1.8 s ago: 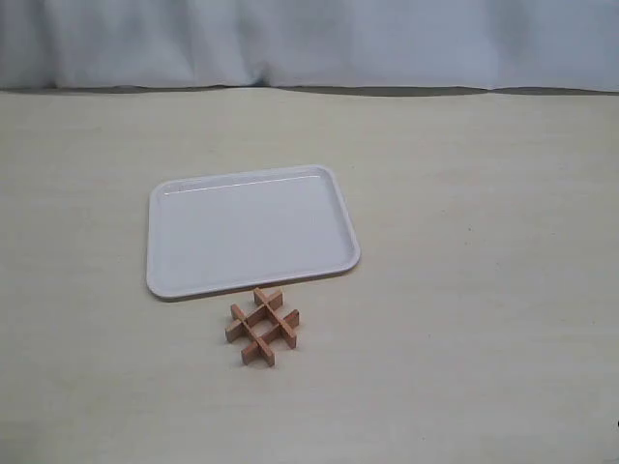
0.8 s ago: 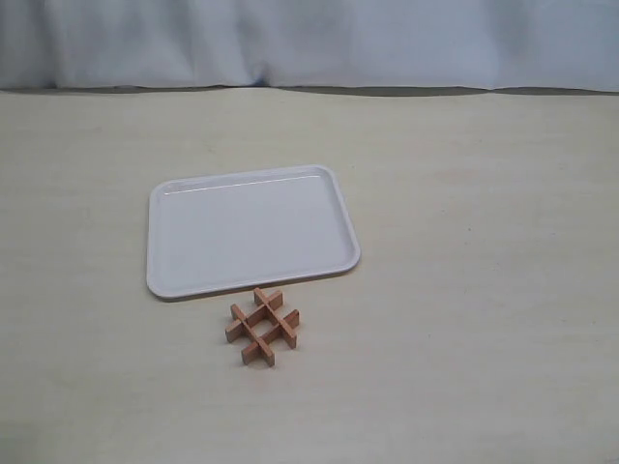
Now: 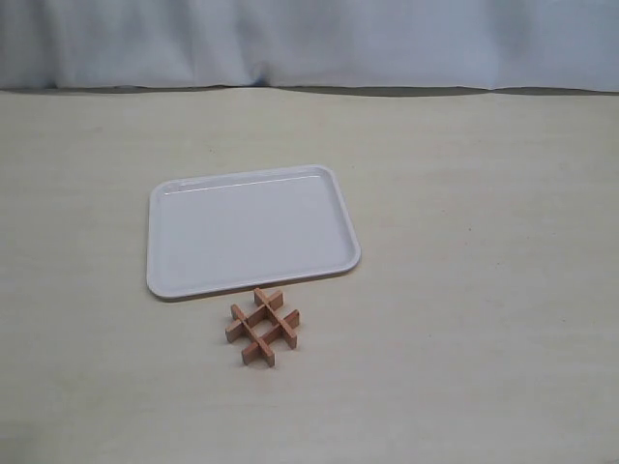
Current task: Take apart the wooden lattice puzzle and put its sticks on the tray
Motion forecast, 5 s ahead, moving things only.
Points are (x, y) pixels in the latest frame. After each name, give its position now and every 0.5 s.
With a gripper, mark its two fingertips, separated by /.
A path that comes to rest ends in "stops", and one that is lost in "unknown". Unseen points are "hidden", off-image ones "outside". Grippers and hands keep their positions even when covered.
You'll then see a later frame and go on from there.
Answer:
notched wooden stick: (276, 318) (276, 318) (276, 318) (276, 318) (269, 321) (254, 305) (235, 247) (264, 220) (270, 238) (271, 247) hidden
notched wooden stick: (252, 335) (252, 335) (252, 335) (252, 335) (246, 338) (237, 342) stops
notched wooden stick: (271, 336) (271, 336) (271, 336) (271, 336) (265, 339) (256, 343) (256, 343) (256, 343) (256, 343) (256, 343) hidden
notched wooden stick: (254, 316) (254, 316) (254, 316) (254, 316) (248, 319) (238, 324) stops
robot's right gripper: outside outside (422, 324)/(425, 323) (330, 350)/(333, 346) (275, 359)/(299, 337) (279, 350)/(284, 346) (253, 278)/(258, 273) (273, 243)/(278, 241) (268, 243)/(282, 236) (266, 238)/(293, 225) (237, 341)/(266, 323)

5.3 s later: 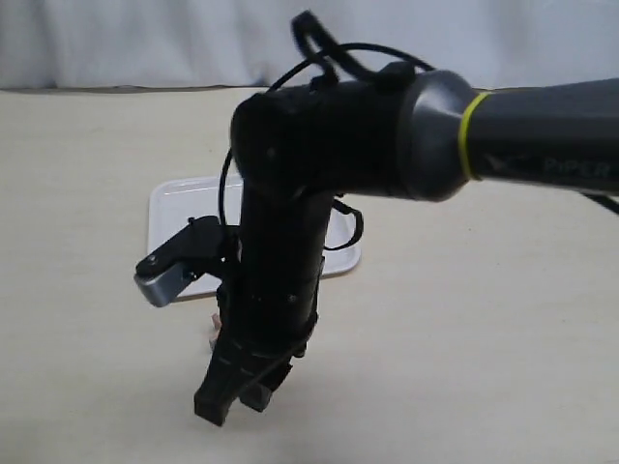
notched wooden stick: (237, 342) hidden hidden hidden (194, 274) hidden hidden hidden (306, 234) hidden (306, 234)
notched wooden stick: (238, 324) hidden hidden (223, 331) stops
robot's right gripper: (247, 408)/(269, 374) (249, 372)/(271, 340) (249, 391)/(271, 361) (255, 378)/(259, 372) (234, 310)/(238, 305) (259, 172)/(264, 169) (276, 201)/(310, 186) (284, 239)/(321, 224) (245, 333)/(265, 299) (264, 353)/(258, 314) (268, 354)/(260, 317)

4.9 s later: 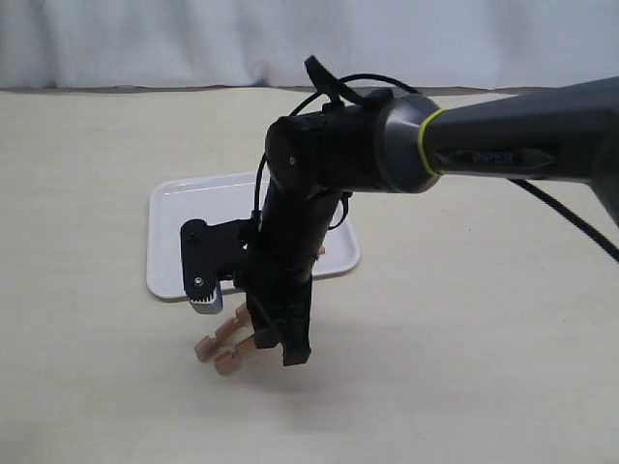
notched wooden stick: (246, 348) (246, 344) (246, 341) (223, 271) (203, 209) (205, 228) (209, 248) stops
notched wooden stick: (223, 331) (223, 331) (223, 331) (223, 331) (223, 331) (223, 331) (223, 331) (223, 331) (223, 331) (222, 336) (221, 344)
robot's right gripper: (261, 346)/(255, 309) (272, 354)/(269, 338) (285, 362)/(283, 356) (265, 305)/(265, 299) (212, 221)/(217, 217) (195, 225)/(223, 221) (198, 269)/(245, 262) (230, 299)/(275, 287) (202, 314)/(252, 303) (212, 329)/(262, 325) (233, 338)/(240, 338)

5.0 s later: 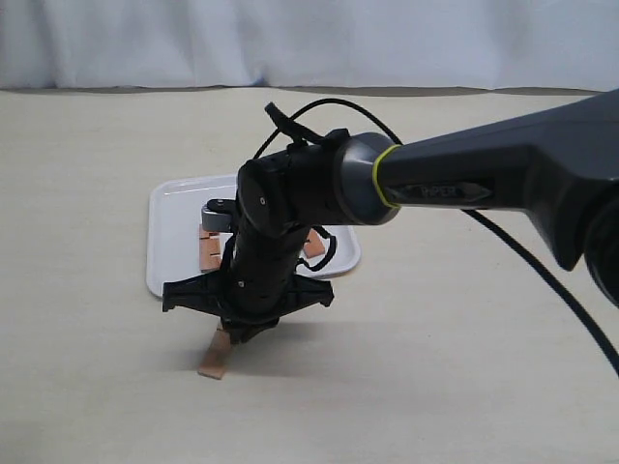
notched wooden stick: (221, 344) (221, 344) (221, 344) (221, 344) (221, 344) (206, 322) (183, 285) (139, 280) (125, 291) (119, 296) (116, 299)
robot's right gripper: (233, 338)/(240, 338) (217, 326)/(221, 324) (191, 327)/(196, 325) (218, 340)/(261, 322) (198, 327)/(245, 317) (202, 345)/(240, 341) (211, 271)/(238, 265) (226, 207)/(231, 206) (78, 268)/(83, 265) (92, 311)/(119, 295) (80, 329)/(126, 299)

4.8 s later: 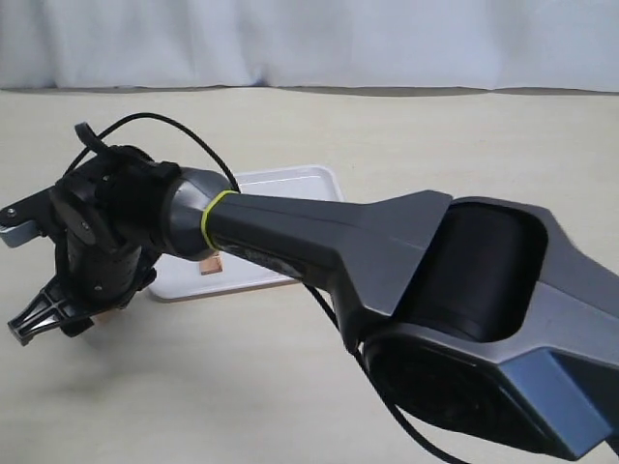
notched wooden stick: (116, 299) hidden hidden (256, 205) (245, 224) (233, 244) stops
robot's right gripper: (71, 325)/(118, 294) (89, 320)/(114, 304) (97, 253)/(123, 239) (245, 222)/(266, 213) (222, 235)/(256, 222) (259, 172)/(263, 171) (405, 114)/(410, 112) (556, 108)/(561, 106) (612, 215)/(617, 214) outside outside

